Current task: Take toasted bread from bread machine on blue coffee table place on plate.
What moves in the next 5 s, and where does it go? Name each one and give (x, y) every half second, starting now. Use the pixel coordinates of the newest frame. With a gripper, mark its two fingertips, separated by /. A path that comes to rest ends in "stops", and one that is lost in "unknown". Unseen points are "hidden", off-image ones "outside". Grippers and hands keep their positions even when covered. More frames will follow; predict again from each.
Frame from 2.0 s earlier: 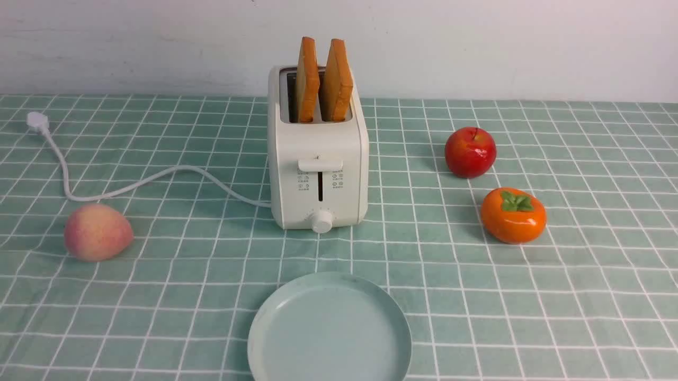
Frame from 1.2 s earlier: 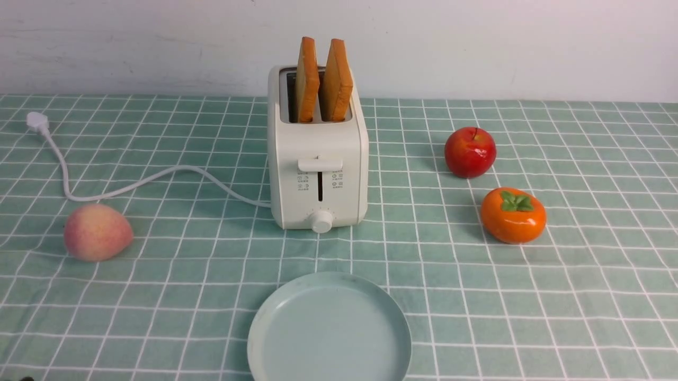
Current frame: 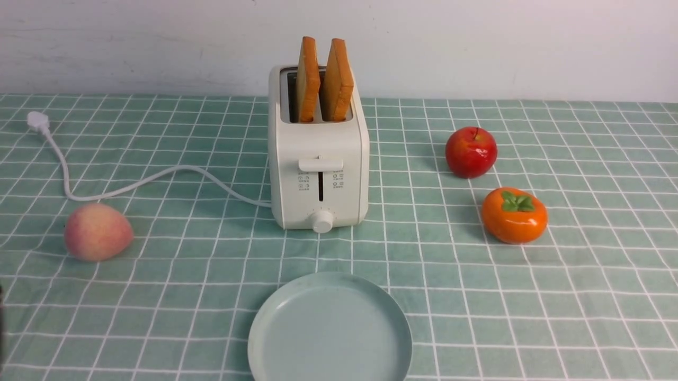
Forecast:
toast slice: (307, 83) (307, 83) (307, 83) (305, 81) (296, 74) (280, 50) (322, 251) (320, 304) (307, 320) (293, 336) (293, 336)
robot's left gripper: outside (131, 259)/(131, 259) (246, 140)/(246, 140) (285, 70)/(319, 66) (298, 92)/(305, 92) outside (301, 245)/(311, 243) (307, 296)/(318, 294) (255, 316)/(296, 314) (181, 276)/(198, 277) (63, 338)/(63, 338)
robot's right gripper: outside outside (653, 357)/(654, 357) (656, 348)/(658, 348) (659, 349)/(661, 349) (658, 351)/(661, 351) (658, 350)/(661, 351) (657, 351)/(662, 351) (675, 301)/outside outside (548, 62)/(553, 64)

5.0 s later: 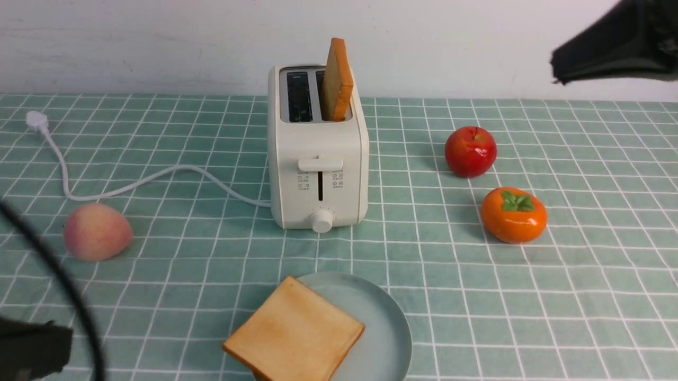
toast slice: (337, 83) (337, 83) (337, 78) (362, 65) (367, 155) (314, 311) (317, 319) (334, 317) (340, 316) stops
robot's left gripper: (63, 338)/(63, 338) outside outside outside outside outside outside outside outside (7, 318)/(8, 318) (8, 323)/(10, 323)
robot's right gripper: (548, 62)/(553, 64) (374, 32)/(398, 32) (326, 82)/(361, 79) outside (370, 131)/(378, 130) (327, 281)/(333, 280) (332, 295)/(354, 291) (478, 118)/(484, 116) outside outside outside

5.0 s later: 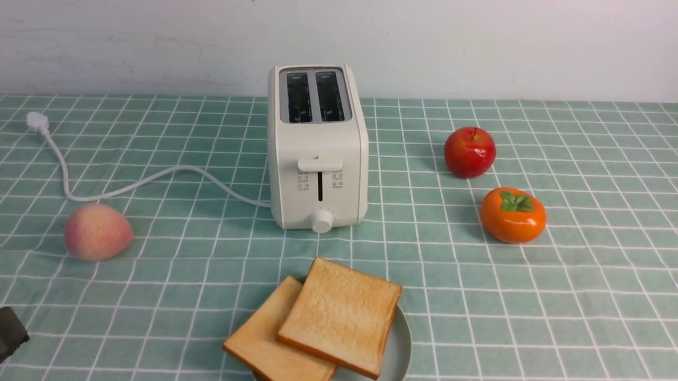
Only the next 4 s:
robot's left gripper: (8, 323)/(10, 323) outside outside outside stops

